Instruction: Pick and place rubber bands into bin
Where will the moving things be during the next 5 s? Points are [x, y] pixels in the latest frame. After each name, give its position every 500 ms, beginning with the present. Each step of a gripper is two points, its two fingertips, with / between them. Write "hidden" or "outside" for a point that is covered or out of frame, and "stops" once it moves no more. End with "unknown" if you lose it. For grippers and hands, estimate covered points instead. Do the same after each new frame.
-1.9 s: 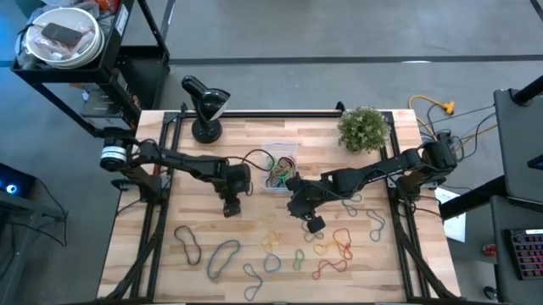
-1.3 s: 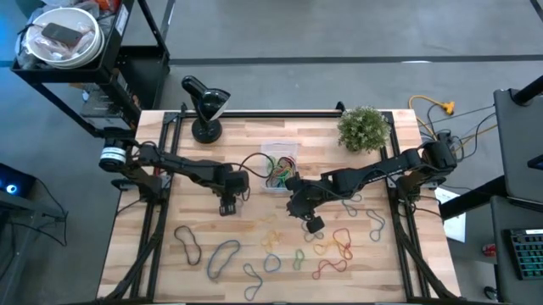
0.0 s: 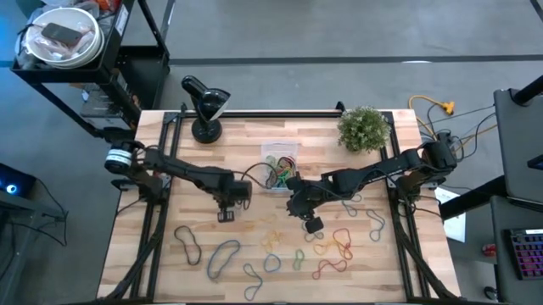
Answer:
small gray rubber band: [236, 201] hidden hidden [236, 201] [236, 201] [236, 201] [236, 201] hidden hidden [263, 176] [274, 171]
robot's left gripper: [231, 200]/[231, 200] [244, 187]/[244, 187] [238, 197]/[238, 198] [231, 193]/[231, 200] [229, 197]/[229, 204] [229, 200]/[230, 204] [230, 202]/[230, 202] [239, 201]/[239, 201] [248, 178]/[248, 178] [259, 168]/[259, 168] [272, 160]/[272, 160]
robot's right gripper: [289, 214]/[288, 211] [298, 215]/[297, 211] [303, 214]/[302, 211] stops

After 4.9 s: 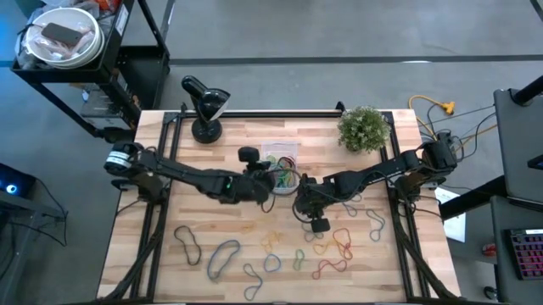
gray-blue rubber band: [312, 231] [312, 231] [312, 231] [312, 231] [312, 231] [312, 231] [312, 231] [312, 231] [312, 230] hidden [304, 190]
robot's left gripper: [269, 161]/[269, 161] [276, 161]/[276, 161] [277, 164]/[277, 164] [278, 165]/[278, 168] [264, 175]/[264, 180] [254, 198]/[255, 204] [247, 198]/[248, 203] stops
robot's right gripper: [302, 214]/[302, 211] [303, 214]/[302, 211] [303, 214]/[302, 211] [303, 214]/[302, 211] [304, 214]/[303, 211] [307, 218]/[307, 215] [310, 220]/[309, 217] [312, 221]/[311, 218] [313, 218]/[313, 218] [312, 214]/[312, 214] [308, 192]/[308, 192]

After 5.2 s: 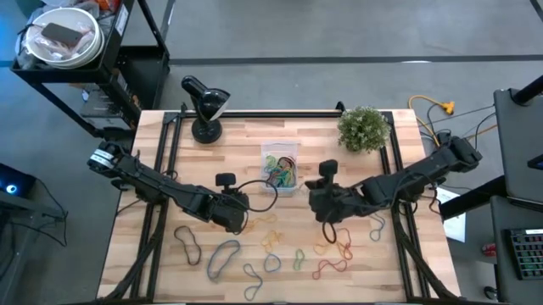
gray-blue rubber band: [304, 190] [292, 167] [284, 162] [279, 169] [278, 175] stops
large blue rubber band: [222, 258] [222, 258] [222, 258] [222, 258] [222, 258] [222, 258] [222, 258] [222, 258] [222, 258] [221, 254] [249, 197]
robot's left gripper: [244, 195]/[245, 201] [244, 195]/[244, 200] [243, 195]/[243, 200] [243, 195]/[243, 200] [243, 195]/[243, 200] [245, 198]/[245, 204] [240, 225]/[239, 231] [235, 237]/[234, 242] [232, 238]/[232, 243] [230, 230]/[230, 230] [247, 190]/[247, 190]
robot's right gripper: [306, 182]/[306, 182] [295, 159]/[295, 159] [290, 153]/[290, 153] [281, 158]/[281, 158] [283, 166]/[283, 164] [282, 174]/[282, 166] [291, 189]/[290, 181] [301, 200]/[300, 193] [305, 202]/[304, 194] stops

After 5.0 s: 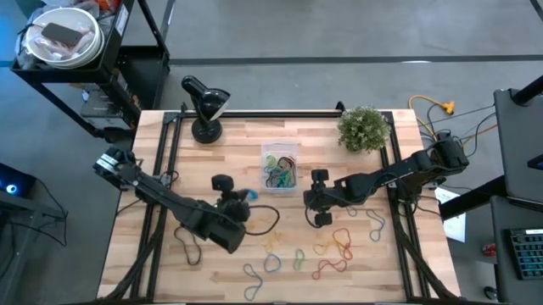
large blue rubber band: [249, 197] [261, 167] [271, 152] [280, 160] [282, 169] [279, 174] [275, 175] stops
robot's left gripper: [247, 190]/[247, 190] [257, 159]/[257, 159] [269, 147]/[269, 147] [278, 156]/[278, 156] [281, 161]/[281, 162] [280, 157]/[282, 165] [267, 181]/[268, 191] [258, 191]/[259, 200] stops
robot's right gripper: [307, 200]/[307, 195] [311, 200]/[311, 196] [311, 200]/[311, 196] [311, 199]/[311, 196] [312, 199]/[311, 196] [311, 200]/[311, 196] [334, 202]/[334, 199] [346, 202]/[346, 199] [347, 200]/[347, 196] [348, 202]/[348, 197] [345, 202]/[345, 202]

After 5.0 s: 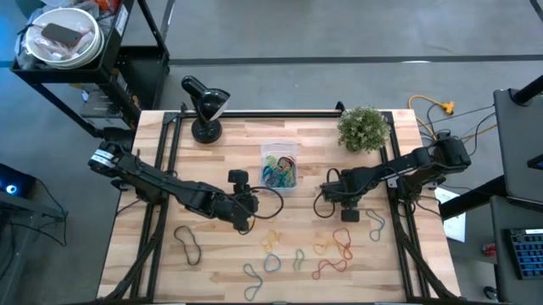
gray-blue rubber band: [350, 204] hidden hidden hidden [287, 171] [280, 173] stops
robot's left gripper: [258, 191]/[258, 200] [257, 191]/[258, 200] [257, 191]/[257, 200] [257, 191]/[257, 200] [256, 192]/[256, 200] [253, 191]/[254, 200] [254, 191]/[254, 200] [253, 202]/[253, 211] [260, 213]/[259, 222] [263, 213]/[263, 221] [264, 214]/[264, 222]
robot's right gripper: [345, 202]/[345, 202] [337, 204]/[337, 204] [321, 198]/[321, 198] [302, 176]/[302, 176] [290, 161]/[290, 161] [284, 162]/[284, 162] [283, 167]/[283, 164] [289, 166]/[289, 160] [308, 197]/[307, 192] [316, 215]/[315, 211] [317, 216]/[316, 213]

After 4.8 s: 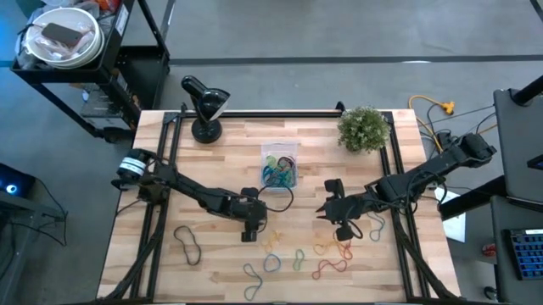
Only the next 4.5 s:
yellow rubber band: [258, 224] [258, 224] [262, 214] [266, 205] [271, 194] [275, 182] [279, 170] stops
robot's left gripper: [263, 214]/[263, 222] [264, 217]/[264, 219] [262, 217]/[262, 217] [266, 201]/[266, 201] [276, 184]/[276, 184] [276, 162]/[276, 162] [276, 159]/[276, 159] [274, 163]/[274, 165] [271, 169]/[272, 176] [265, 181]/[266, 188]
robot's right gripper: [317, 217]/[316, 213] [317, 216]/[316, 213] [317, 216]/[316, 213] [317, 216]/[317, 213] [317, 216]/[316, 213] [317, 215]/[316, 211] [317, 215]/[316, 211] [317, 215]/[316, 211] [324, 214]/[324, 211] [357, 220]/[358, 218]

